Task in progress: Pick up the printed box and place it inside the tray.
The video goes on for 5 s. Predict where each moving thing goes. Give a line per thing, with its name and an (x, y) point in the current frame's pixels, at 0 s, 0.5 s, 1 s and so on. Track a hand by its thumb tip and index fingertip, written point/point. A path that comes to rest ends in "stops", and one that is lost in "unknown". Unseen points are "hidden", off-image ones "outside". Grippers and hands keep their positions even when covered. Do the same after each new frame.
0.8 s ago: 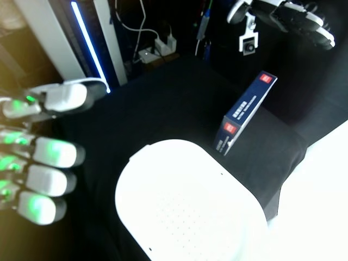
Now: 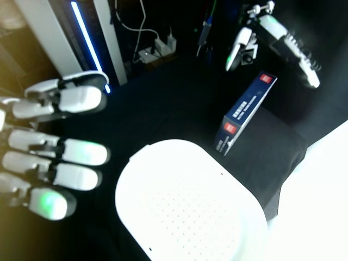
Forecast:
printed calculator box: (245, 113) (245, 113) (246, 114) (253, 106) (248, 91) (233, 75) (210, 70) (192, 68) (183, 70) (183, 73) (183, 77)
left hand: (104, 81)/(104, 99) (104, 80)/(111, 102) (104, 79)/(116, 103) (104, 80)/(118, 108) (119, 83)/(144, 104) (144, 86)/(187, 92) (154, 84)/(208, 89) (166, 82)/(225, 77) (175, 80)/(228, 69) (176, 78)/(209, 80) (177, 76)/(190, 90)
right hand: (228, 70)/(315, 86) (227, 81)/(302, 101) (234, 92)/(277, 107) (246, 85)/(270, 99) (247, 64)/(270, 80) (241, 40)/(263, 58) (229, 34)/(248, 50) (219, 35)/(233, 51) (207, 34)/(238, 51) (190, 27)/(270, 48) (174, 21)/(302, 46)

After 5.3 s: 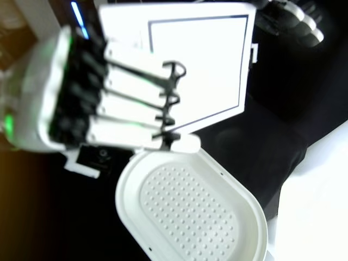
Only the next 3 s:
printed calculator box: (177, 73) (171, 121) (168, 139) (164, 156) (166, 194) (195, 222) (201, 216)
left hand: (163, 71)/(178, 79) (154, 114)/(164, 124) (158, 127)/(173, 137) (157, 132)/(184, 136) (158, 111)/(239, 90) (157, 108)/(239, 85) (155, 99)/(236, 74)
right hand: (182, 8)/(304, 32) (187, 11)/(297, 22) (189, 8)/(291, 16) (192, 12)/(291, 18) (193, 14)/(290, 24) (191, 17)/(288, 29) (191, 19)/(289, 30)

